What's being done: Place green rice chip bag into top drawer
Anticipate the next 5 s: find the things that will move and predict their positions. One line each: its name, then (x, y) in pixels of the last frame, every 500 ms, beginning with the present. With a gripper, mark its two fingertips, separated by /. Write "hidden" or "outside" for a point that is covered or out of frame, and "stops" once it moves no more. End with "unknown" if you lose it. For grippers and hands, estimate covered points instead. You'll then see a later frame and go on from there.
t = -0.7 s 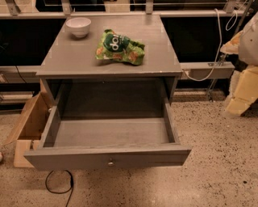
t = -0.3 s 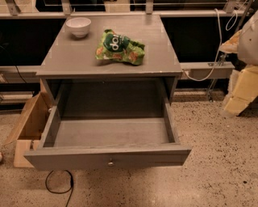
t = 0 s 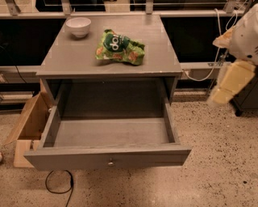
robot gripper with yellow fingers: (211, 103)/(214, 43) (190, 86)/(203, 30) (178, 79)/(193, 25) (165, 76)/(179, 24) (141, 69)/(154, 22) (130, 66)/(143, 24) (119, 63)/(131, 26) (114, 62)/(127, 27) (113, 62)/(124, 29) (112, 60)/(121, 33) (112, 52)/(116, 44)

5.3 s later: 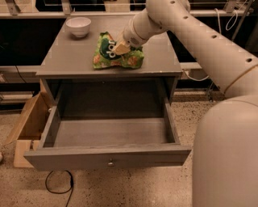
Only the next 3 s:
green rice chip bag: (117, 53) (124, 55) (134, 67) (140, 92) (143, 100) (140, 107) (131, 127)
robot gripper with yellow fingers: (114, 51)/(116, 46) (122, 52)/(124, 45) (131, 63)/(133, 55) (136, 87)/(137, 80) (137, 95)/(139, 88) (137, 100)/(139, 88) (135, 113)/(139, 89)

